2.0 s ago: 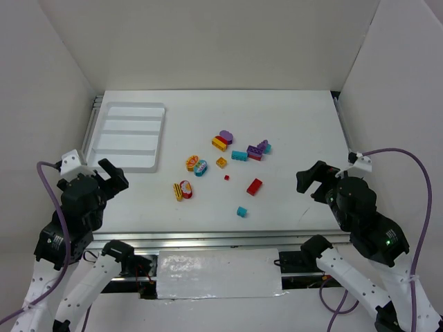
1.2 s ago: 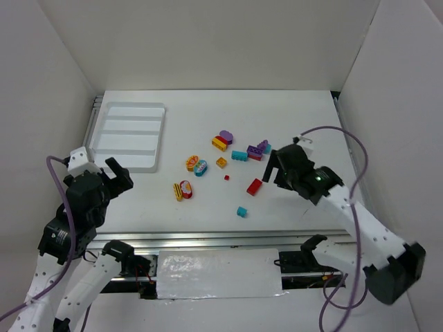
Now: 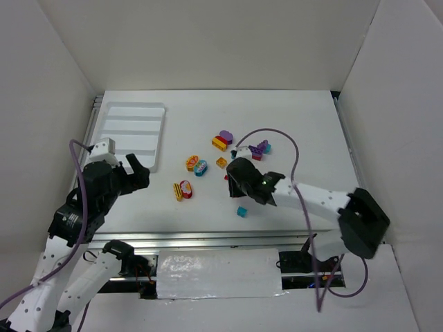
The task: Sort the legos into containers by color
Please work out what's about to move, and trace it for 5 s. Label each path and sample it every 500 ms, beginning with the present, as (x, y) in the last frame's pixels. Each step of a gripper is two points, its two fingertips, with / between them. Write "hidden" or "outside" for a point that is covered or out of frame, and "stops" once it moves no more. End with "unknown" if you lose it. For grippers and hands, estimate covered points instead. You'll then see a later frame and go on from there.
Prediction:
red rectangular brick: hidden (217, 203) (216, 201) (215, 197) (184, 154) (152, 109) (151, 110) (155, 109) stops
yellow brick with black stripes: (178, 192) (178, 192) hidden (178, 192) (178, 192) (178, 192) (178, 192) (178, 192) (178, 192) (179, 193) (194, 207)
robot's left gripper: (124, 175)/(149, 169) (188, 185)/(199, 182) (209, 199)/(217, 196) (214, 196)/(217, 195) (155, 145)/(160, 141) (143, 102)/(147, 98) (138, 107)/(150, 96) (122, 108)/(137, 92) (112, 149)/(132, 134) (102, 179)/(126, 167) (122, 176)/(143, 167)
robot's right gripper: (230, 188)/(239, 186) (213, 206)/(218, 199) (212, 206)/(218, 198) (208, 208)/(223, 190) (227, 199)/(248, 187) (233, 206)/(252, 195) (229, 209)/(248, 195) (210, 201)/(232, 190) (174, 191)/(196, 182) (176, 194)/(192, 186) (194, 213)/(207, 202)

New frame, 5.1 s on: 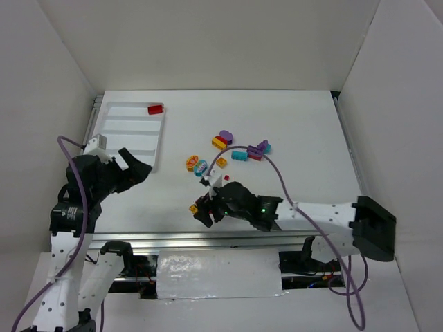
red oval flower brick: hidden (204, 205) (204, 205) (206, 204) hidden (208, 178) (211, 181) (209, 180) (189, 155) (132, 124) (133, 99)
yellow brick with black stripes: (196, 210) (199, 214) (199, 214) (203, 212) (208, 210) (205, 194) (207, 193) (202, 193) (206, 195) (219, 189) (224, 194)
robot's left gripper: (131, 175)/(151, 167) (188, 191)/(199, 185) (199, 200)/(209, 197) (207, 199)/(213, 199) (206, 188)/(211, 188) (198, 173)/(203, 173) (204, 175)/(205, 177) (203, 173)/(204, 176) (184, 157)/(190, 156) (119, 120)/(126, 113) (125, 98)/(131, 92)
robot's right gripper: (195, 214)/(206, 202) (197, 223)/(205, 206) (197, 219)/(207, 202) (201, 215)/(212, 199) (202, 208)/(218, 189) (215, 209)/(224, 193) (211, 202)/(212, 191) (208, 195)/(208, 189) (206, 204)/(210, 197) (221, 192)/(227, 188) (225, 197)/(231, 194)

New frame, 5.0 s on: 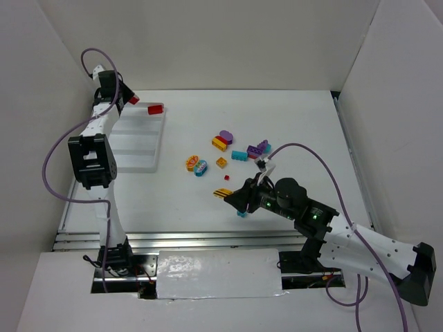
red oval flower brick: (132, 99) (141, 109) stops
yellow brick with black stripes: (224, 194) (225, 196) (232, 178) (229, 182) (227, 190) (229, 191) (185, 148) (138, 125) (135, 123) (139, 125) (141, 125)
robot's left gripper: (124, 97)/(130, 92) (126, 103)/(137, 94) (133, 102)/(148, 89) (207, 166)/(212, 176) (219, 187)/(220, 194) (223, 188)/(224, 192) (156, 149)/(164, 144) (133, 119)/(139, 113) (127, 131)/(140, 116) (123, 119)/(140, 104) (129, 170)/(151, 166)
robot's right gripper: (225, 197)/(231, 193) (226, 199)/(232, 195) (233, 181)/(240, 180) (232, 185)/(235, 181) (228, 195)/(230, 188) (229, 197)/(232, 186) (242, 180)/(260, 179) (241, 185)/(258, 184) (236, 187)/(253, 186) (223, 166)/(245, 169) (213, 154)/(232, 159)

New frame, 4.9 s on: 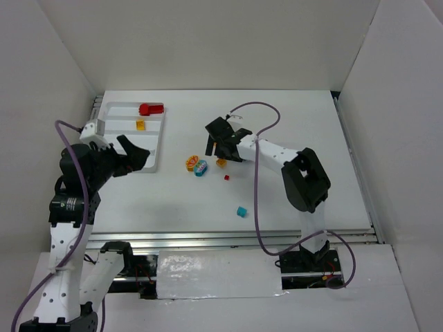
yellow square brick: (221, 163) hidden hidden (213, 195) (211, 205) (214, 202) (210, 194) (160, 146) hidden (156, 124) (156, 124)
robot's left gripper: (127, 155)/(148, 151) (130, 171)/(152, 168) (145, 171)/(164, 168) (198, 194)/(207, 191) (208, 201)/(216, 198) (211, 201)/(215, 200) (211, 199)/(214, 198) (146, 141)/(150, 137) (136, 121)/(139, 117) (140, 128)/(150, 117) (158, 111)/(176, 101)
robot's right gripper: (213, 153)/(234, 158) (224, 164)/(229, 165) (214, 178)/(223, 175) (209, 199)/(214, 191) (207, 211)/(212, 203) (209, 203)/(214, 195) (204, 208)/(220, 187) (215, 198)/(235, 185) (220, 203)/(239, 191) (218, 205)/(238, 193) (224, 186)/(246, 183)

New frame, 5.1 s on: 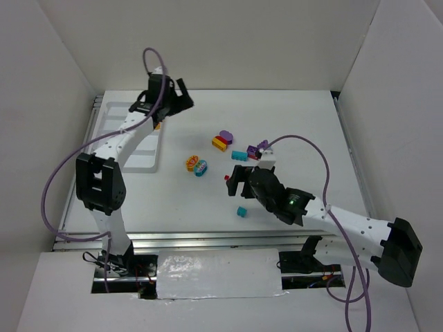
yellow oval brick with orange print: (192, 163) (192, 163) (192, 163) (192, 163) (190, 164) (198, 159) (212, 165) (214, 166) (195, 150) (156, 128) (127, 112)
teal oval printed brick: (200, 168) (200, 168) (200, 168) (199, 169) (199, 170) (206, 165) (219, 173) (220, 177) (224, 184) (226, 190) (228, 196)
robot's left gripper: (171, 110)/(191, 103) (179, 156)/(199, 157) (181, 159)/(201, 160) (180, 161)/(199, 159) (186, 162)/(199, 161) (192, 156)/(206, 154) (209, 158)/(224, 158) (210, 161)/(224, 160) (184, 141)/(198, 137) (127, 124)/(135, 114) (121, 114)/(128, 104)
robot's right gripper: (228, 182)/(250, 182) (234, 186)/(255, 188) (232, 191)/(253, 193) (231, 194)/(252, 195) (229, 195)/(250, 195) (222, 191)/(242, 191) (215, 173)/(232, 172) (219, 170)/(225, 169) (224, 176)/(231, 175) (230, 180)/(236, 179) (225, 189)/(232, 187)

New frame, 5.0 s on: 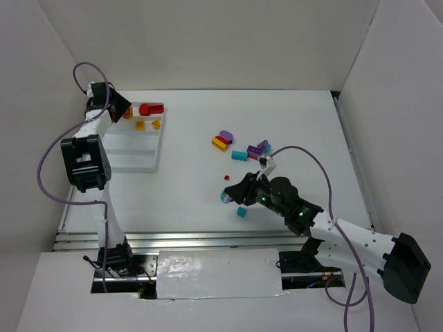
yellow oval brick with orange print: (127, 112) (129, 123) (129, 123) (129, 123) (129, 123) (129, 123) (129, 123) (132, 123) stops
teal oval printed brick: (228, 196) (227, 194) (230, 181) (235, 183) (231, 191) (224, 168) hidden (141, 140) stops
robot's left gripper: (121, 114)/(128, 104) (117, 127)/(128, 112) (153, 115)/(168, 104) (206, 175)/(208, 191) (231, 195)/(232, 210) (229, 179)/(233, 185) (148, 146)/(154, 140) (140, 143)/(145, 137) (136, 146)/(148, 130) (145, 131)/(166, 121) (144, 163)/(166, 160)
robot's right gripper: (225, 189)/(232, 187) (225, 188)/(231, 186) (230, 172)/(236, 171) (232, 182)/(234, 176) (229, 188)/(229, 182) (232, 175)/(240, 167) (258, 164)/(270, 172) (256, 167)/(269, 175) (246, 169)/(264, 177) (225, 198)/(248, 196) (229, 210)/(244, 206)

